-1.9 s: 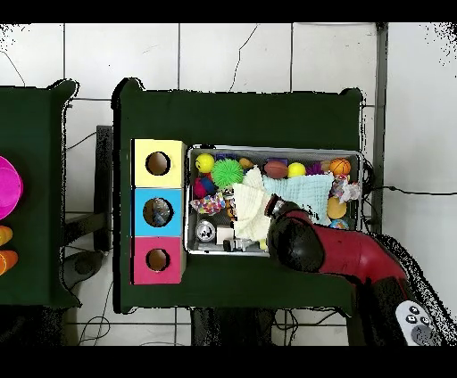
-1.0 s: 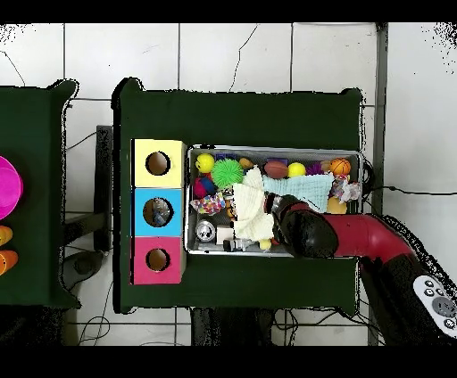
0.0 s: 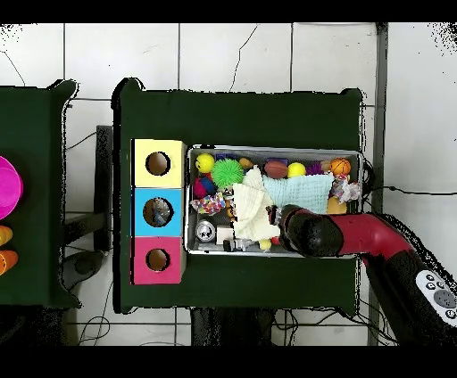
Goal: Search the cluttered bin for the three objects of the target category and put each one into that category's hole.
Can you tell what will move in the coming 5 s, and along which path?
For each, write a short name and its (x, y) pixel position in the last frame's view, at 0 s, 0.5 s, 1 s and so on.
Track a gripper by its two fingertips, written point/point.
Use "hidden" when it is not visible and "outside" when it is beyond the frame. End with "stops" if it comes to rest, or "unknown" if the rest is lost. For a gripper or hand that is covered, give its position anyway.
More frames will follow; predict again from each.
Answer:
cream cloth: (255, 208) (244, 206) (215, 210) (219, 211) (227, 212) stops
colorful crumpled wrapper: (208, 205) (206, 205) (196, 200) (198, 202) stops
gripper: (274, 207)/(287, 209) (250, 211)/(262, 210) (208, 210)/(220, 208) (217, 211)/(230, 211) (251, 208)/(264, 210) (277, 205)/(290, 209) (277, 200)/(290, 204) (278, 199)/(291, 202) (292, 211)/(305, 212) (303, 207)/(317, 207) (309, 204)/(323, 204)

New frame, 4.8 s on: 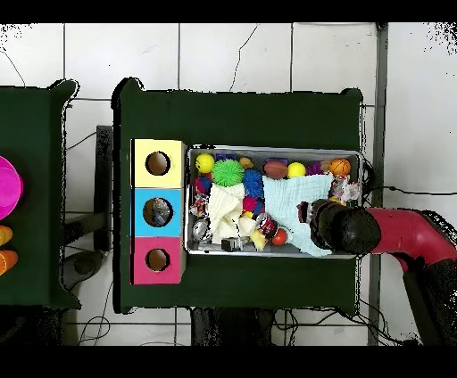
light blue cloth: (299, 210) (299, 210) (298, 210) (294, 210) (281, 210) (270, 210) (261, 206) (254, 206) (252, 206) (250, 206) (246, 205)
gripper: (307, 205)/(321, 206) (315, 202)/(329, 202) (321, 199)/(335, 199) (307, 198)/(320, 195) (283, 193)/(295, 188) (274, 198)/(286, 198) (258, 202)/(271, 204) (247, 206)/(260, 209) (243, 206)/(257, 209) (240, 206)/(253, 209) (229, 205)/(242, 208)

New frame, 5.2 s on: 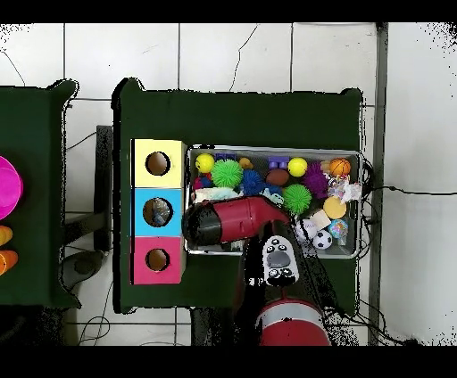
light blue cloth: (244, 204) (243, 203) (247, 202) (252, 200) stops
white baseball: (306, 228) (306, 228) (306, 228) hidden hidden hidden hidden hidden hidden hidden (306, 215)
gripper: (219, 207)/(232, 210) (217, 208)/(229, 211) (226, 210)/(239, 215) (247, 214)/(260, 222) (279, 218)/(292, 226) (299, 227)/(311, 234) (300, 225)/(312, 230) (298, 217)/(311, 221) (294, 200)/(307, 205) (319, 200)/(332, 204) (338, 208)/(352, 210)

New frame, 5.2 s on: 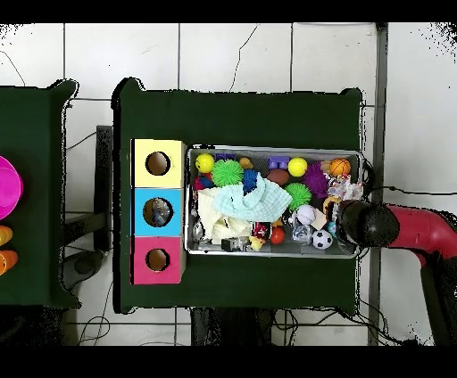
white baseball: (306, 215) (302, 220) hidden hidden hidden (306, 230) (306, 230) (306, 230) hidden hidden hidden
red soda can: (261, 229) (261, 229) (260, 229) (260, 229) (260, 229) (260, 229) (260, 229) (259, 229) (255, 228) (243, 229) (237, 230)
gripper: (333, 206)/(346, 208) (305, 201)/(318, 201) (294, 208)/(307, 207) (300, 208)/(313, 207) (321, 211)/(334, 211) (327, 221)/(340, 221) (324, 219)/(337, 220) (318, 222)/(331, 223) (283, 231)/(296, 232) (259, 228)/(272, 229) (256, 231)/(268, 233)

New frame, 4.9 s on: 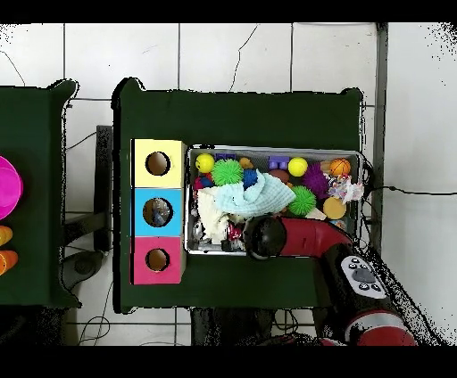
red soda can: (236, 230) (248, 225) stops
gripper: (253, 232)/(266, 233) (273, 233)/(285, 236) (297, 237)/(309, 241) (311, 239)/(323, 244) (308, 238)/(321, 242) (300, 234)/(313, 237) (301, 234)/(314, 237) (301, 234)/(313, 236) (304, 232)/(310, 234) (303, 232)/(309, 234) (305, 230)/(306, 231)

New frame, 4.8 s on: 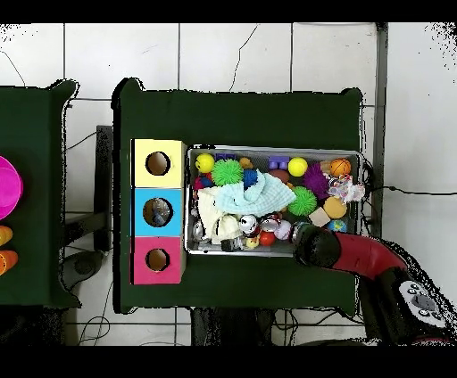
gripper: (303, 232)/(309, 233) (303, 223)/(303, 223) (303, 215)/(303, 215) (304, 208)/(304, 208) (290, 212)/(302, 215) (292, 213)/(304, 217) (307, 218)/(320, 223) (310, 225)/(322, 229) (310, 221)/(322, 226) (312, 225)/(324, 229) (315, 225)/(328, 229)

